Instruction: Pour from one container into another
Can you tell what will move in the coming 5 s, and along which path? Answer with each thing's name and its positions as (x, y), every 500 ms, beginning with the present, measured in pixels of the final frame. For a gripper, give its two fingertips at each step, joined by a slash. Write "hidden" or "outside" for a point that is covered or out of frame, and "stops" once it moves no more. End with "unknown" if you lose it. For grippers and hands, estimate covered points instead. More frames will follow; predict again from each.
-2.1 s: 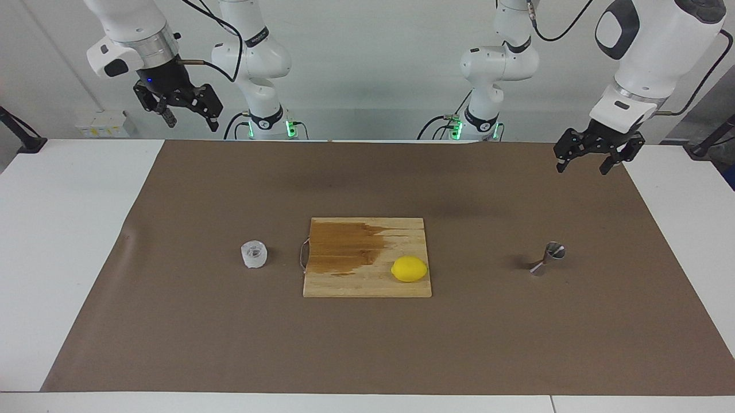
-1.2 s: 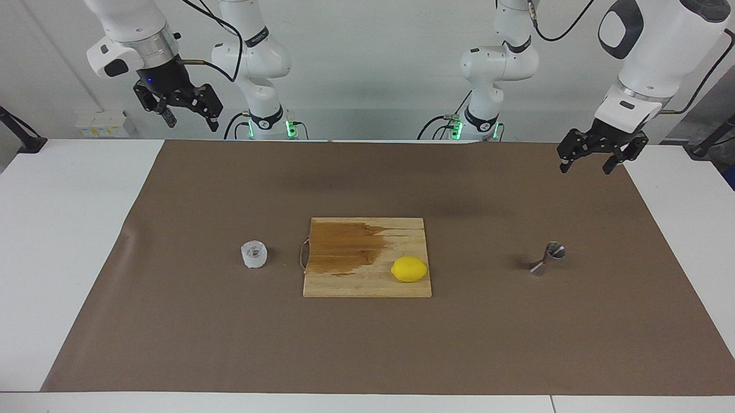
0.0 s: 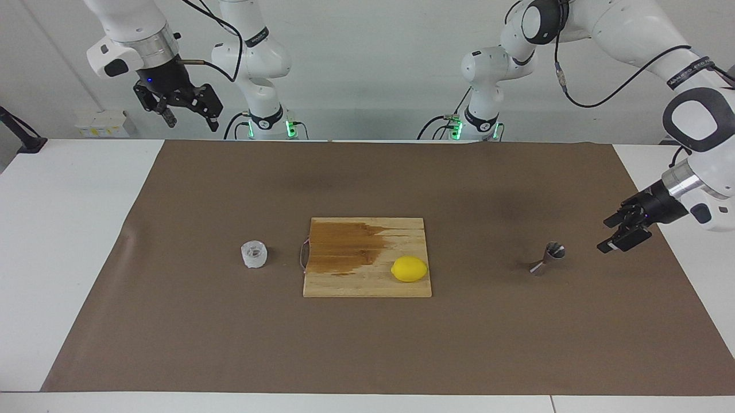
metal jigger: (548, 258) (548, 258) (548, 258) (548, 258) (548, 258) (548, 258) (548, 258) (551, 258) (558, 255) (519, 256) (461, 254)
robot's left gripper: (604, 247)/(610, 224) (629, 275)/(612, 245) (604, 284)/(584, 253) (584, 278)/(565, 249) (572, 273)/(552, 246) (563, 273)/(542, 246) (557, 277)/(535, 250) (550, 272)/(542, 262) (558, 267)/(555, 264) (517, 275)/(513, 272) (450, 271)/(446, 268)

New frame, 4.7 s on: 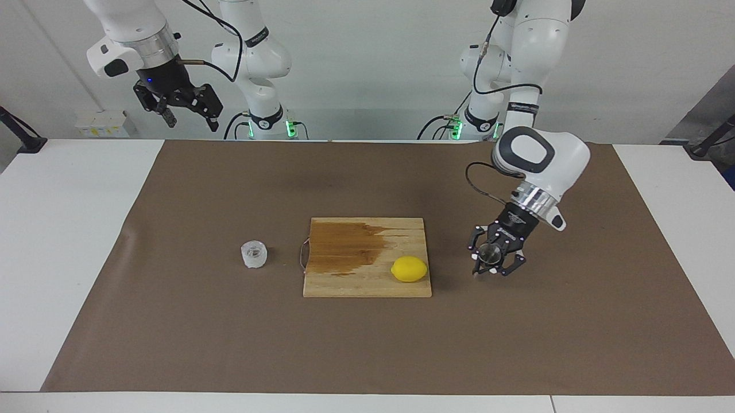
metal jigger: (487, 258) (437, 249) (402, 239) (378, 230) (364, 228) (365, 235) (362, 239) (362, 241) stops
robot's left gripper: (482, 277)/(479, 274) (428, 266)/(424, 264) (390, 255)/(387, 252) (357, 239)/(355, 236) (354, 242)/(352, 239) (351, 246)/(350, 242) (350, 249)/(348, 246) (350, 252)/(349, 249) (351, 253)/(350, 250) (354, 254)/(352, 251) (359, 258)/(355, 251)

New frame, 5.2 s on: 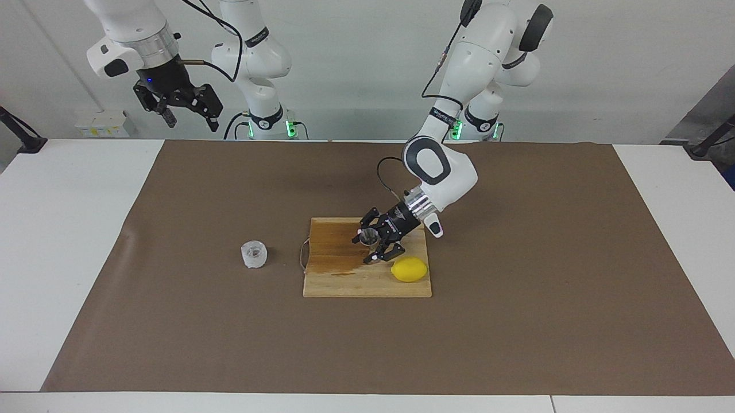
robot's left gripper: (364, 263)/(354, 245) (375, 266)/(358, 240) (386, 253)/(365, 231) (387, 248)/(369, 227) (395, 247)/(393, 230) (439, 238)/(460, 230) (507, 213)/(541, 211) (530, 176)/(568, 175) (541, 165)/(582, 163) (540, 173)/(580, 171) (538, 171)/(578, 170)
robot's right gripper: (175, 124)/(214, 128) (175, 124)/(214, 128) (175, 124)/(214, 128) (179, 114)/(218, 118) (175, 122)/(216, 109) (166, 160)/(197, 134) (201, 200)/(218, 171) (223, 249)/(234, 219) (246, 266)/(252, 237) (259, 271)/(264, 245) (263, 266)/(266, 252)

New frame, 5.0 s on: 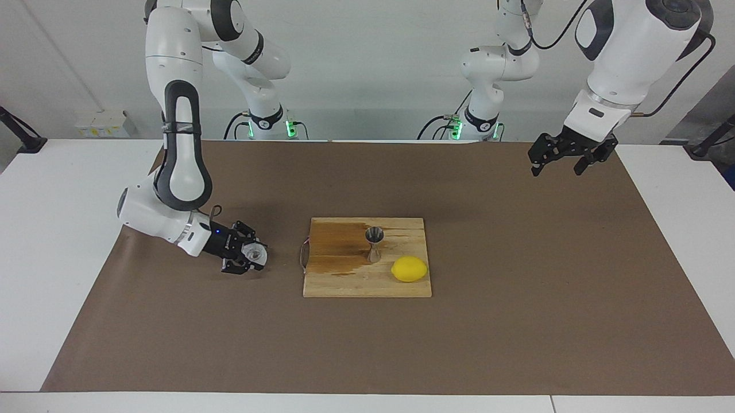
small white translucent cup: (255, 256) (260, 252) (295, 234) (325, 225) (350, 217) (351, 217) (355, 227) (355, 231) (353, 228) (353, 226) (350, 222)
robot's right gripper: (263, 266)/(266, 252) (272, 261)/(275, 246) (316, 244)/(320, 229) (354, 232)/(358, 217) (353, 232)/(358, 218) (356, 232)/(360, 219) (362, 240)/(365, 228) (363, 241)/(365, 229) (359, 240)/(360, 228) stops

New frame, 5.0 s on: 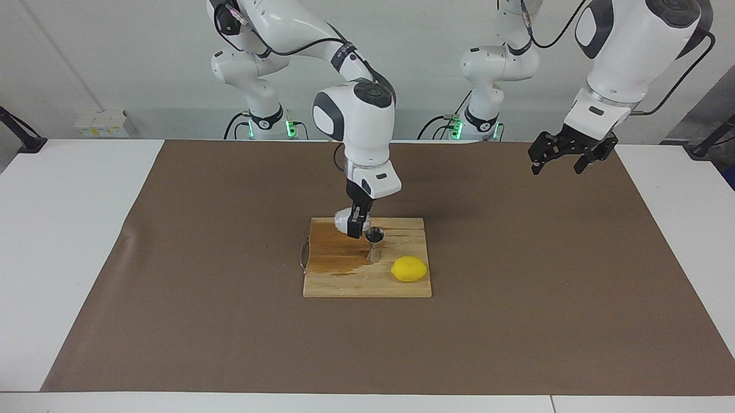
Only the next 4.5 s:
small white translucent cup: (350, 221) (341, 225) (315, 234) (276, 237) (250, 237) (245, 244) (248, 249) stops
robot's right gripper: (357, 237)/(361, 228) (353, 238)/(358, 227) (322, 251)/(327, 239) (284, 252)/(288, 241) (255, 246)/(259, 236) (261, 256)/(264, 247) (249, 262)/(258, 239) (223, 244)/(236, 215) (232, 232)/(256, 206) (229, 225)/(262, 212)

